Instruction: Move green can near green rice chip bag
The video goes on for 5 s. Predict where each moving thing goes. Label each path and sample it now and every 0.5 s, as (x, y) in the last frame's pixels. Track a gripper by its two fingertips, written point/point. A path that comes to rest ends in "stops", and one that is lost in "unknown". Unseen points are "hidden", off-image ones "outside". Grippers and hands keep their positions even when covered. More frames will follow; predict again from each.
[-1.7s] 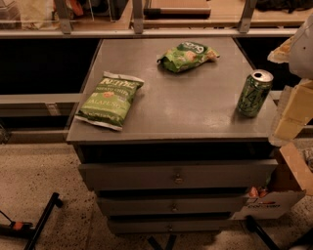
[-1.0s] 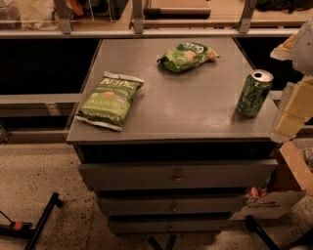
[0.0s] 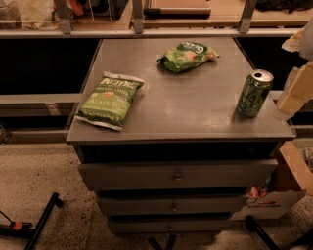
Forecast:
robot gripper: (280, 117)/(283, 47) (282, 115)/(287, 49) (286, 116)/(293, 53) (284, 118)/(292, 57) (279, 115)/(287, 59) (272, 110)/(281, 58) (267, 108)/(278, 59) (261, 107)/(277, 60) (258, 107)/(275, 63) (254, 106)/(270, 68) (248, 100)/(260, 77)

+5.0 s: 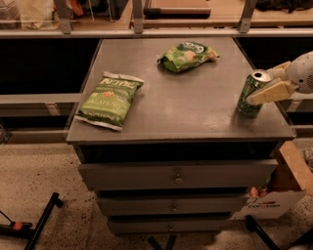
green soda can: (255, 93) (252, 92) (251, 92) (251, 92) (251, 92) (251, 92) (251, 92) (248, 88) (245, 74) (245, 62) (238, 58)
robot gripper: (248, 100)/(260, 77) (246, 98)/(257, 79) (245, 98)/(256, 80) (245, 98)/(256, 80) (245, 98)/(256, 80) (245, 98)/(256, 80) (245, 98)/(256, 80) (242, 94)/(254, 76) (239, 81)/(250, 62) (238, 69)/(249, 51) (230, 64)/(241, 47)

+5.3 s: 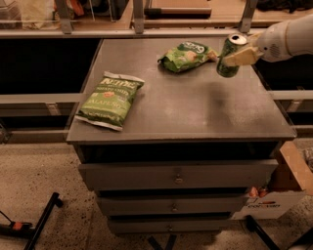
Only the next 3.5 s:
green soda can: (232, 56) (225, 55) (219, 55) (215, 58) (212, 59) stops
robot gripper: (224, 61)/(234, 45) (217, 60)/(227, 45) (211, 60)/(221, 45) (207, 61)/(216, 47) (204, 62)/(213, 48) (202, 62)/(211, 48) (201, 64)/(210, 48) (198, 70)/(211, 45)

